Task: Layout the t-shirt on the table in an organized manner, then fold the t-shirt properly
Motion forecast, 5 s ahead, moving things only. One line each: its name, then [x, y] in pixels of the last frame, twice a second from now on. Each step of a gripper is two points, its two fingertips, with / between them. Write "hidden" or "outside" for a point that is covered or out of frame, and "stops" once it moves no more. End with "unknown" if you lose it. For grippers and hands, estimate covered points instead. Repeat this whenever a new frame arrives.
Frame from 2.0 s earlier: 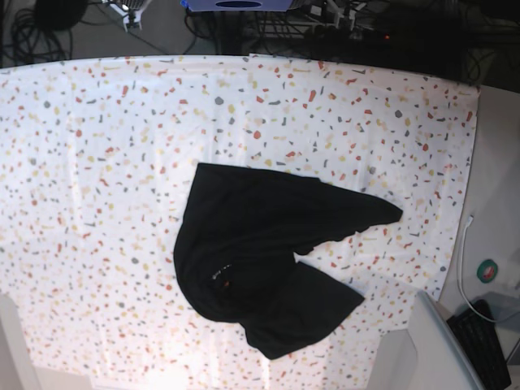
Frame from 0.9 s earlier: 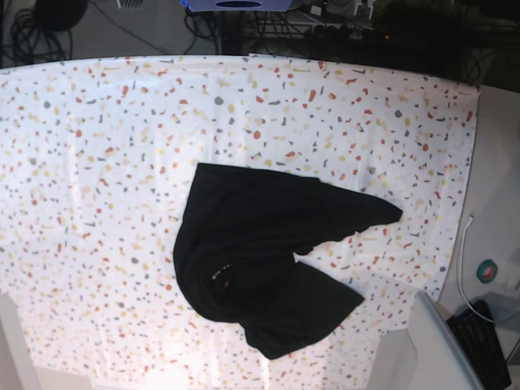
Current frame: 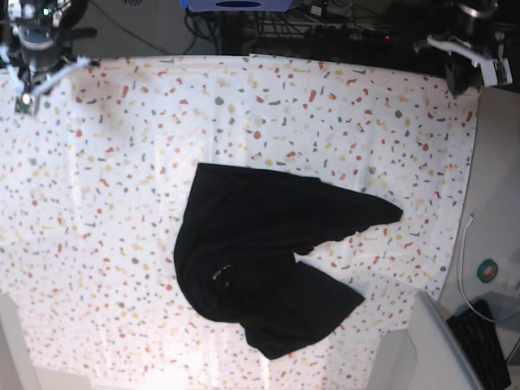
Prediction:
black t-shirt: [268, 250] [268, 250] [268, 250] [225, 241] [203, 234] [204, 232] [210, 230] [186, 263] [155, 304] [155, 352] [159, 264]
robot's left gripper: [459, 92]/[458, 92] [428, 181]/[412, 188] [462, 143]/[451, 151] [457, 149]/[457, 149] [458, 149]/[458, 149] [392, 217]/[352, 225] [337, 247]/[295, 265] [360, 211]/[360, 212] [326, 367]/[325, 367] outside [322, 211]/[321, 211]
robot's right gripper: [44, 96]/[44, 96] [182, 225]/[149, 224] [205, 221]/[175, 218] [112, 229]/[110, 229] [74, 316]/[72, 316] [185, 164]/[183, 164] [182, 156]/[180, 157] [96, 145]/[94, 146] [14, 320]/[12, 321] outside [49, 189]/[48, 189]

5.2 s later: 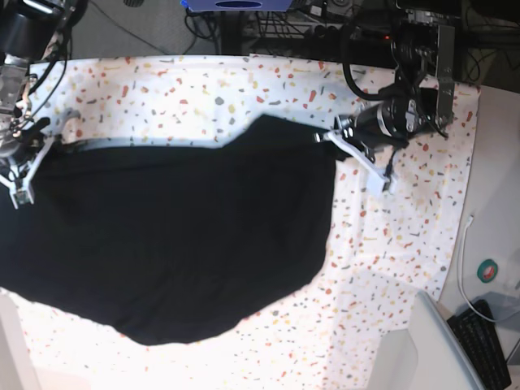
black t-shirt: [161, 229] [162, 217] [162, 205] [192, 205] [205, 206] [202, 206] [208, 206] [211, 212] [200, 231] stops
robot's left gripper: [329, 152]/[328, 152] [360, 137]/[313, 135] [295, 280]/[295, 280] [311, 202]/[311, 202] [248, 153]/[248, 153] [317, 286]/[317, 286] [262, 267]/[262, 267] [332, 215]/[332, 215] [295, 155]/[295, 155] [275, 200]/[274, 200] [304, 205]/[303, 205]
robot's right gripper: [31, 177]/[29, 178] [22, 170]/outside [42, 157]/[41, 157] [40, 207]/[40, 207] [156, 295]/[155, 296] [100, 227]/[99, 227] [183, 128]/[182, 129] [173, 140]/[172, 140] [119, 265]/[118, 265] [102, 311]/[102, 311] [97, 316]/[97, 316]

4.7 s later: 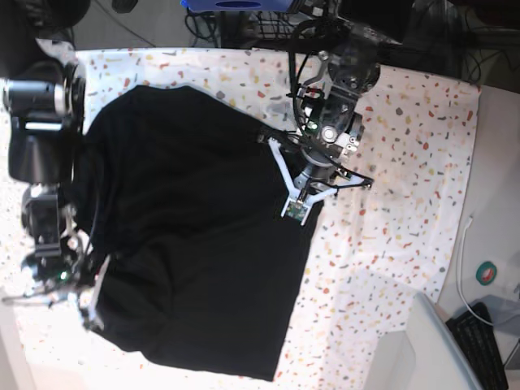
black t-shirt: [198, 229] [198, 229] [199, 232] [199, 235] [199, 236] [197, 230] [190, 217] [187, 210] stops
robot's left gripper: [299, 181]/[299, 181] [312, 189]/[311, 189] [313, 182]/[313, 182] [312, 167]/[312, 167] [335, 153]/[335, 152] [310, 167]/[309, 167] [310, 205]/[310, 205] [332, 232]/[332, 232] [335, 234]/[334, 234] [335, 234]/[335, 234] [336, 228]/[336, 228]
robot's right gripper: [84, 290]/[83, 290] [104, 280]/[104, 280] [109, 221]/[109, 221] [112, 189]/[112, 189] [101, 174]/[101, 174] [97, 178]/[97, 178] [82, 186]/[82, 186] [53, 220]/[52, 220] [53, 219]/[52, 219] [51, 218]/[50, 218] [51, 211]/[51, 211]

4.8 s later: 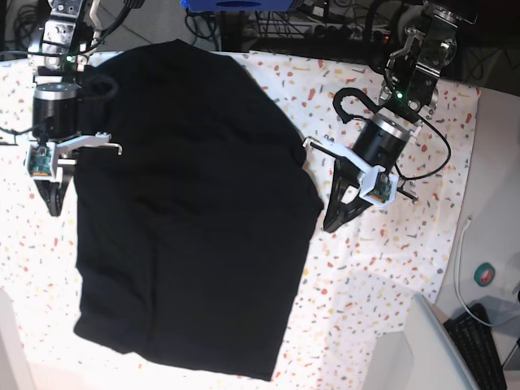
robot's left gripper: [335, 230]/[334, 230] [336, 228]/[336, 228] [344, 192]/[344, 192] [319, 245]/[319, 245] [299, 258]/[263, 242] [265, 239]/[265, 239] [287, 198]/[287, 198] [331, 244]/[331, 244] [352, 244]/[352, 244] [366, 244]/[366, 244] [360, 228]/[360, 228]
robot's right gripper: [51, 215]/[50, 215] [52, 211]/[51, 211] [79, 161]/[79, 161] [92, 145]/[61, 138] [57, 139]/[56, 139] [75, 112]/[75, 111] [71, 123]/[71, 123] [23, 202]/[23, 202] [10, 183]/[10, 182] outside outside

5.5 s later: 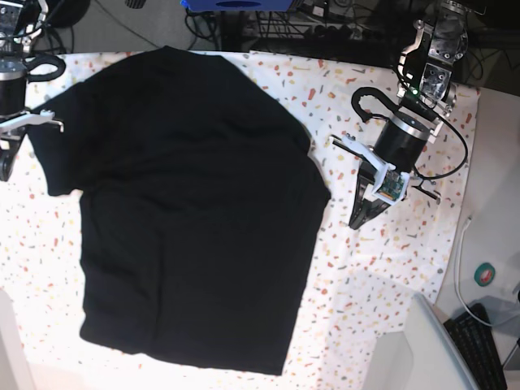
black t-shirt: [184, 209] [184, 209] [184, 209] [184, 209] [193, 211] [212, 211] [207, 212] [207, 212] [212, 224] [211, 233] [200, 239]
robot's left gripper: [360, 227]/[359, 227] [360, 227]/[359, 227] [361, 223]/[361, 223] [298, 236]/[297, 236] [301, 188]/[301, 188] [286, 156]/[286, 156] [328, 240]/[328, 240] [303, 216]/[303, 216] [327, 183]/[326, 182] [282, 177]/[282, 177] [354, 228]/[353, 228]
robot's right gripper: outside outside [8, 172]/[8, 172] [63, 136]/[62, 135] [60, 151]/[60, 151] [76, 226]/[76, 226] [77, 184]/[49, 175] [107, 138]/[81, 128] [74, 166]/[73, 166] [28, 275]/[26, 274] [74, 177]/[49, 167]

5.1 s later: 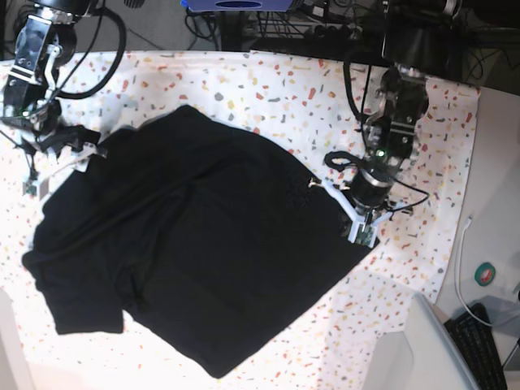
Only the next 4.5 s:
black t-shirt: [198, 240] [198, 240] [198, 240] [195, 241] [198, 248] [211, 258] [211, 258] [201, 245] [187, 230] [177, 226]
robot's left gripper: [346, 232]/[346, 232] [338, 218]/[338, 218] [372, 192]/[372, 192] [357, 230]/[356, 230] [370, 208]/[369, 208] [413, 196]/[413, 196] [397, 226]/[397, 226] [369, 231]/[369, 231] [365, 223]/[365, 223] [328, 250]/[328, 250]
robot's right gripper: [82, 171]/[57, 161] [95, 144]/[91, 142] [91, 159]/[86, 157] [110, 155]/[109, 155] [108, 216]/[106, 215] [160, 266]/[126, 256] [141, 185]/[114, 174] [124, 156]/[122, 155] [99, 90]/[97, 89] [100, 101]/[98, 101]

